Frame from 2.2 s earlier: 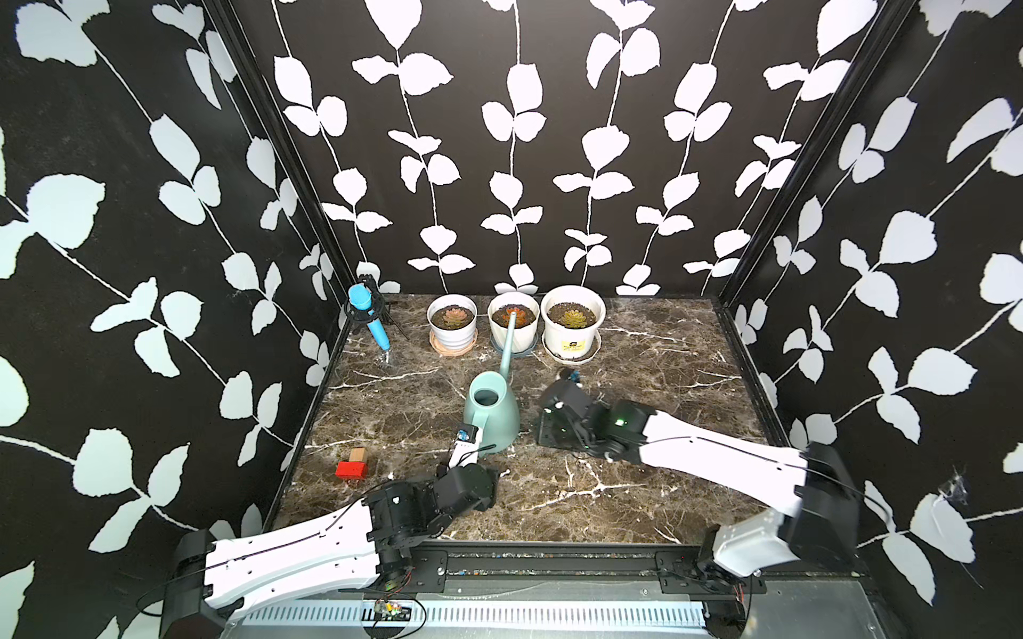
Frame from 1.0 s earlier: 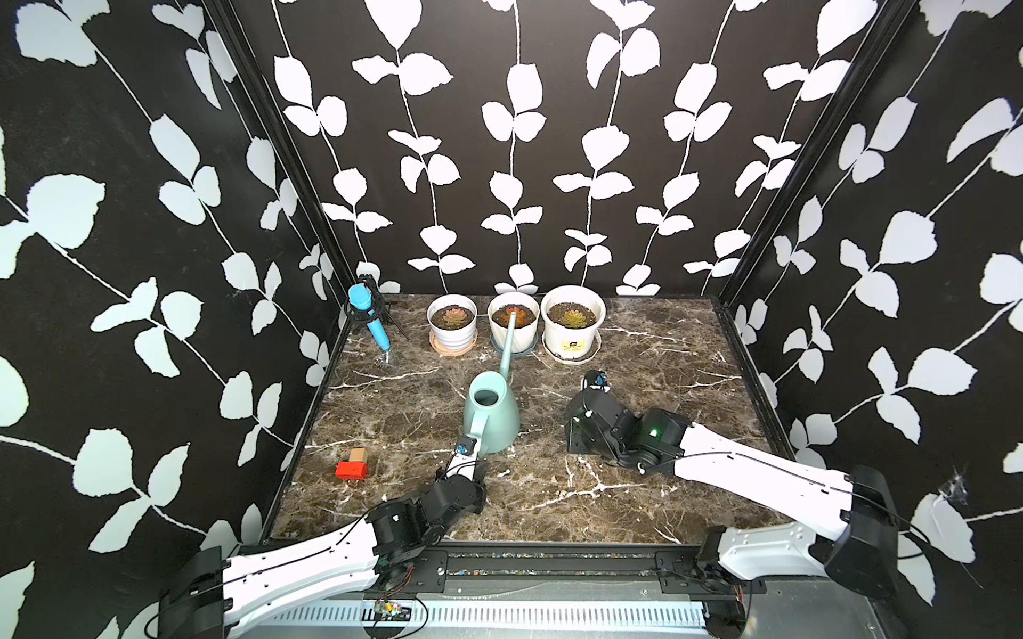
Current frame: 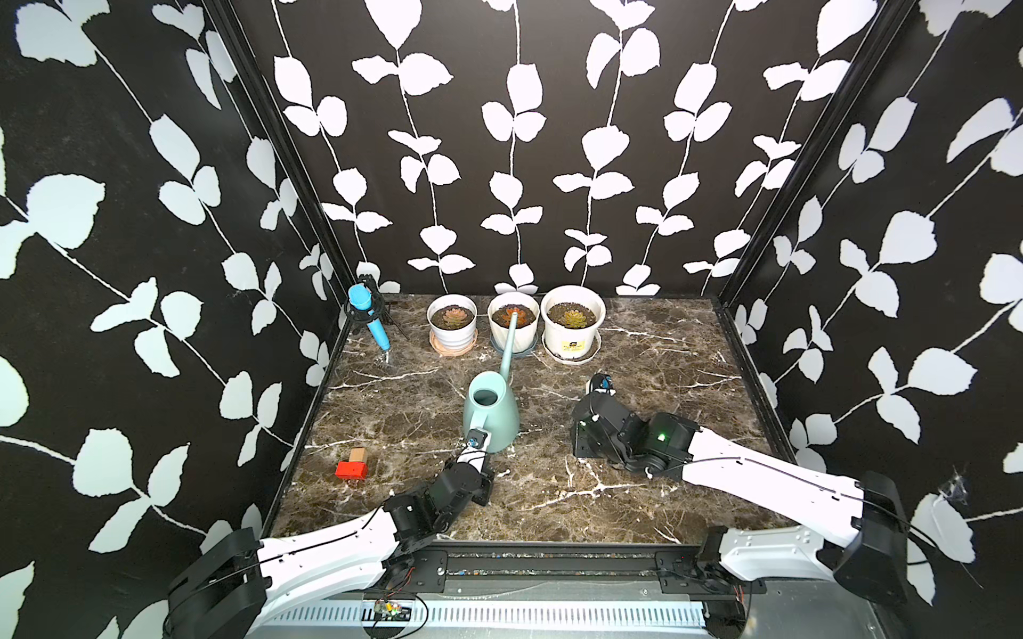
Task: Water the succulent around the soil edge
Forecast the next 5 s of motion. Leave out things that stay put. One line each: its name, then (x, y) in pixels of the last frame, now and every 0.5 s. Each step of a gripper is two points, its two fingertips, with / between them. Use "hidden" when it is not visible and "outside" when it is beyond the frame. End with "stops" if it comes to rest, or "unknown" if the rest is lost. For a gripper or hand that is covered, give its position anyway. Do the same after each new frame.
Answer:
robot's left gripper: (488, 457)/(489, 457) (491, 455)/(491, 455) (493, 450)/(493, 450) (465, 445)/(490, 454) (475, 460)/(488, 465) (501, 452)/(511, 458) (446, 426)/(467, 430) (383, 425)/(408, 421) (373, 436)/(396, 432) (403, 437)/(429, 436) (427, 444)/(453, 444)
robot's right gripper: (572, 431)/(586, 432) (574, 433)/(587, 434) (575, 434)/(590, 435) (572, 436)/(596, 437) (573, 436)/(596, 437) (576, 438)/(599, 439) (534, 420)/(554, 417) (463, 425)/(463, 425) (420, 429)/(420, 429) (450, 437)/(450, 437) (475, 425)/(491, 420)

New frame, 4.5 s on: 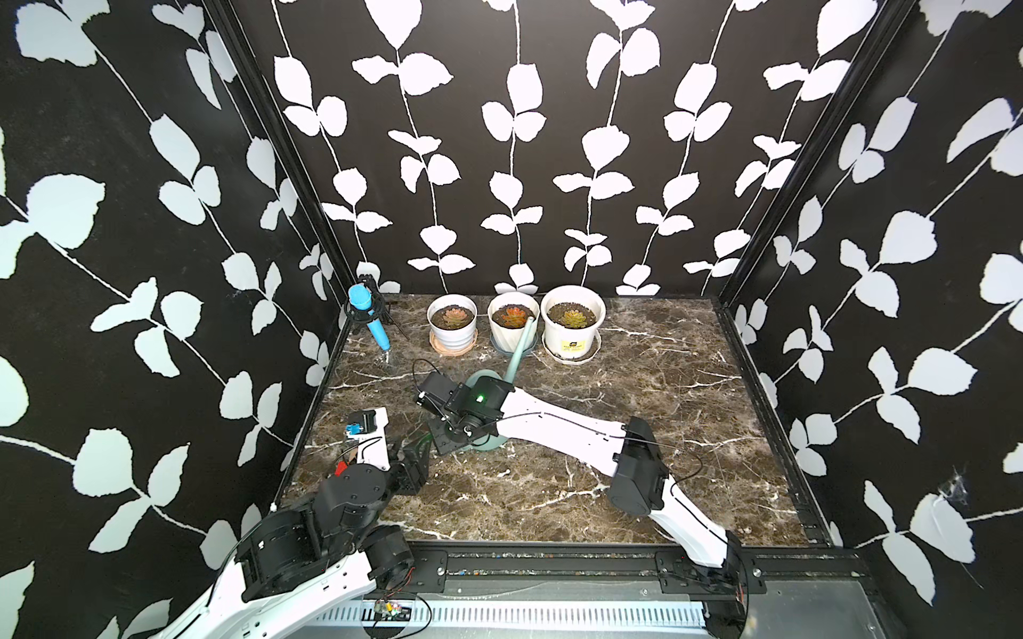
robot's left gripper: (403, 437)/(429, 436) (427, 444)/(453, 444) (476, 458)/(514, 467) (503, 449)/(530, 449) (507, 450)/(533, 449) (505, 456)/(525, 455) (513, 457)/(526, 456) (507, 453)/(519, 452) (514, 448)/(514, 448) (510, 443)/(510, 443) (494, 442)/(505, 442)
robot's right gripper: (450, 437)/(450, 437) (475, 425)/(491, 420) (533, 416)/(555, 409) (581, 422)/(602, 417) (591, 426)/(612, 422) (594, 429)/(615, 425) (593, 430)/(613, 426) (593, 433)/(613, 430) stops

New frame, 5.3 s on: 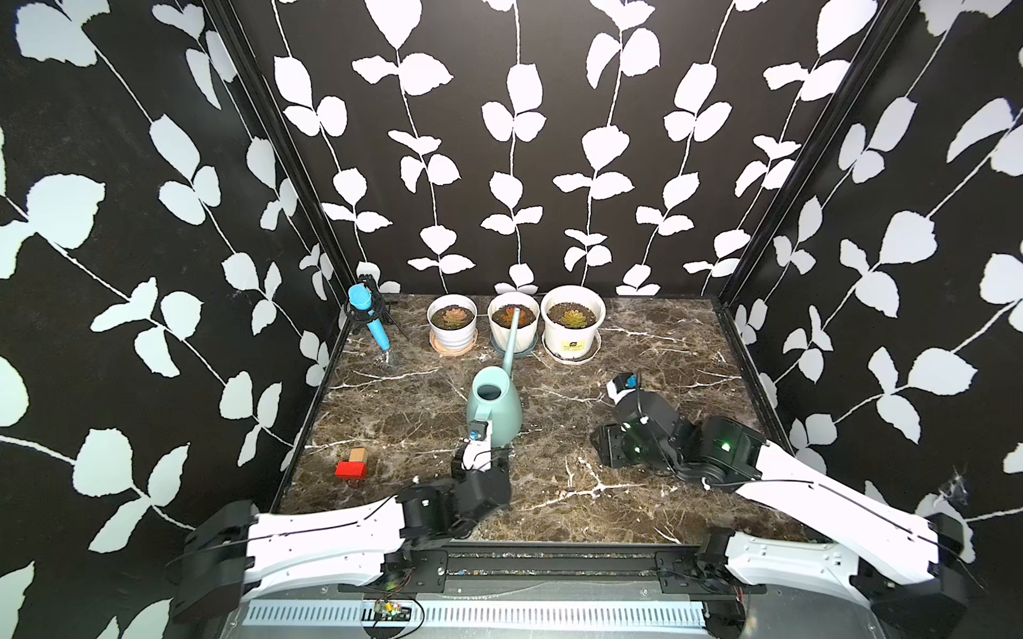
robot's left gripper: (482, 443)/(507, 447) (476, 448)/(500, 457) (471, 462)/(494, 473) (470, 455)/(494, 468) (471, 444)/(496, 455) (461, 439)/(487, 447) (466, 444)/(492, 452) (474, 433)/(496, 439) (485, 436)/(493, 438) (467, 432)/(505, 443) (454, 409)/(494, 423)
robot's right gripper: (593, 436)/(614, 434) (610, 441)/(633, 441) (620, 437)/(642, 436) (622, 429)/(644, 426) (623, 431)/(645, 427) (622, 433)/(644, 429) (624, 436)/(646, 430) (624, 439)/(646, 433) (629, 439)/(652, 433) (616, 444)/(658, 430) (629, 415)/(675, 400)

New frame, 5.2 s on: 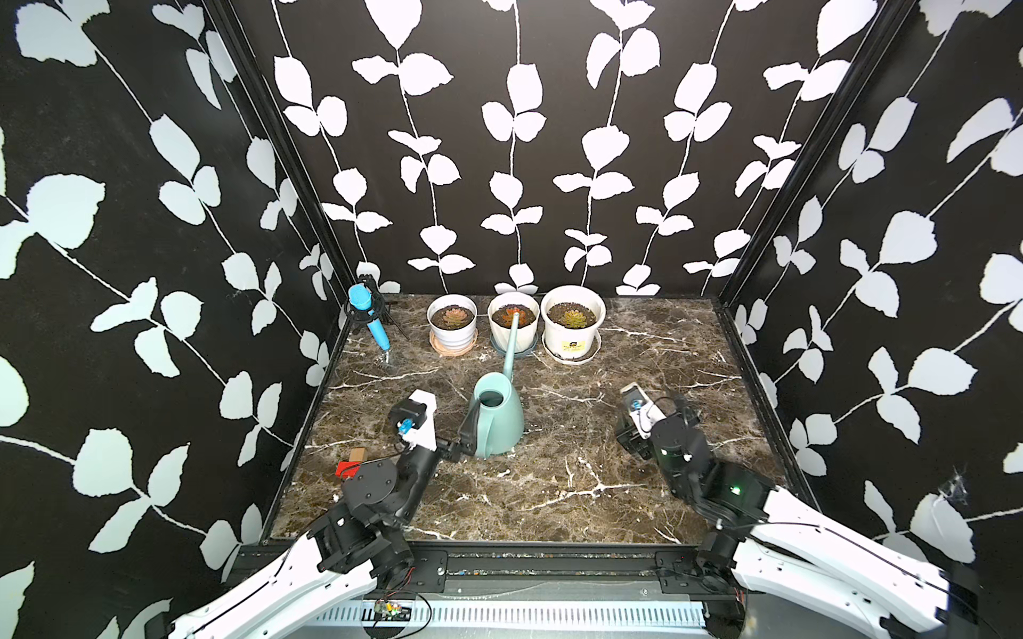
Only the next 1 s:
robot's left gripper: (432, 386)/(478, 401) (370, 363)/(414, 361) (394, 383)/(431, 384)
robot's right gripper: (622, 411)/(663, 389) (676, 393)/(719, 394) (669, 384)/(709, 389)

